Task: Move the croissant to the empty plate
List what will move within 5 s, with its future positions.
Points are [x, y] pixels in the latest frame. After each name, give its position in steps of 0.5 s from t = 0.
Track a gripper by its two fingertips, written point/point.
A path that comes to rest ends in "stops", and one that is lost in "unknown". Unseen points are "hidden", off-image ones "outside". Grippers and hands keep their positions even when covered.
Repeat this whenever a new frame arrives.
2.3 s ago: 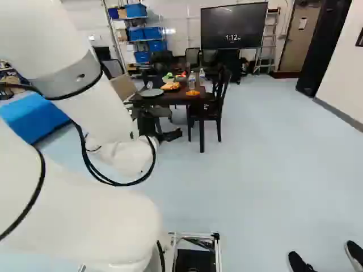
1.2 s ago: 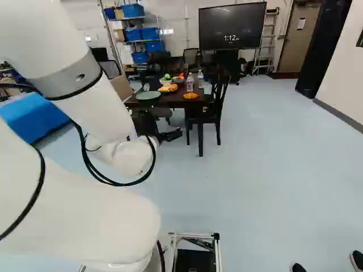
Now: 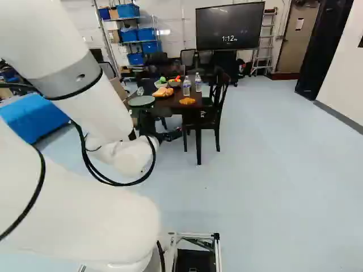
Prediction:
golden croissant: [187, 101] [186, 104] [184, 107] [182, 111] [177, 115] [168, 120] [168, 125] [167, 130] stops
black gripper with orange fingertips: [181, 133]/[154, 129] [181, 133]/[154, 129] [181, 133]/[154, 129] [181, 133]/[154, 129] [181, 133]/[154, 129] [181, 133]/[154, 129] [181, 133]/[154, 129] [181, 133]/[154, 129] [181, 132]/[154, 129] [180, 126]/[154, 123] [179, 121]/[153, 117]

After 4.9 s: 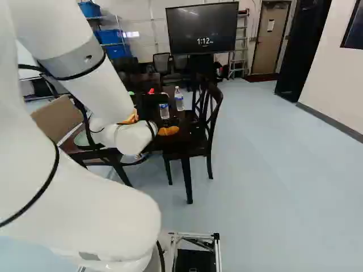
black gripper with orange fingertips: [179, 122]/[153, 119] [177, 118]/[152, 114] [175, 114]/[151, 109] [174, 111]/[150, 106] [175, 112]/[150, 107] [175, 116]/[151, 110] [174, 118]/[151, 112] [173, 120]/[150, 113] [174, 121]/[151, 113] [175, 122]/[152, 112] [173, 123]/[155, 110]

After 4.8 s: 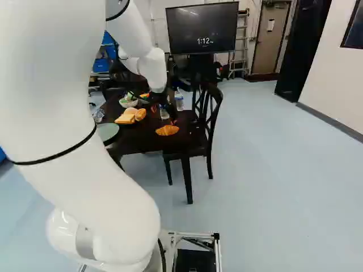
black gripper with orange fingertips: [174, 122]/[154, 110] [171, 124]/[157, 109] [168, 125]/[161, 110] [167, 125]/[161, 111] [167, 126]/[161, 112] [166, 126]/[162, 112] [166, 127]/[163, 113] [166, 128]/[165, 115] [169, 131]/[166, 116] [172, 133]/[166, 117] [172, 135]/[167, 119]

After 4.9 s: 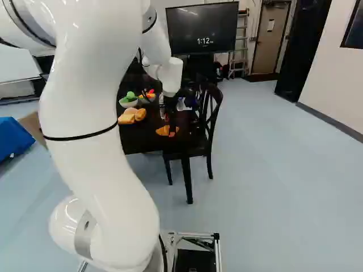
golden croissant: [167, 130] [167, 130] [167, 130] [167, 130] [167, 130] [167, 131] [167, 131] [167, 131] [167, 131] [167, 128] [166, 123]
black gripper with orange fingertips: [172, 135]/[167, 120] [172, 134]/[166, 118] [171, 131]/[164, 116] [171, 133]/[165, 119] [170, 133]/[165, 121] [170, 132]/[165, 124] [169, 131]/[166, 126] [169, 131]/[166, 126] [169, 131]/[166, 126] [169, 129]/[165, 123] [168, 124]/[164, 118]

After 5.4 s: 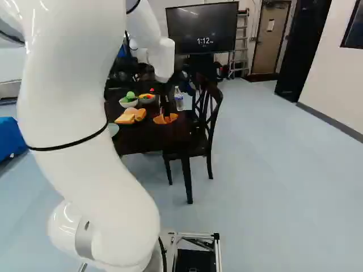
golden croissant: [166, 118] [157, 112] [148, 108] [139, 108] [130, 108] [121, 109] [114, 112] [108, 117] [103, 121] [102, 125] [104, 129]
black gripper with orange fingertips: [167, 120]/[163, 114] [159, 113]/[154, 107] [150, 109]/[145, 103] [142, 109]/[136, 103] [133, 109]/[127, 103] [125, 109]/[118, 104] [117, 112]/[110, 106] [111, 117]/[104, 111] [107, 121]/[100, 115] [109, 123]/[96, 116] [112, 125]/[91, 114]

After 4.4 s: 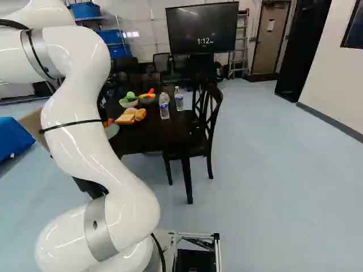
black gripper with orange fingertips: [108, 123]/[96, 117] [112, 124]/[92, 115] [110, 121]/[90, 110] [108, 117]/[88, 105] [110, 115]/[91, 102] [112, 115]/[94, 101] [119, 117]/[103, 101] [127, 118]/[112, 102] [133, 119]/[119, 102] [139, 119]/[126, 102] [145, 120]/[132, 103]

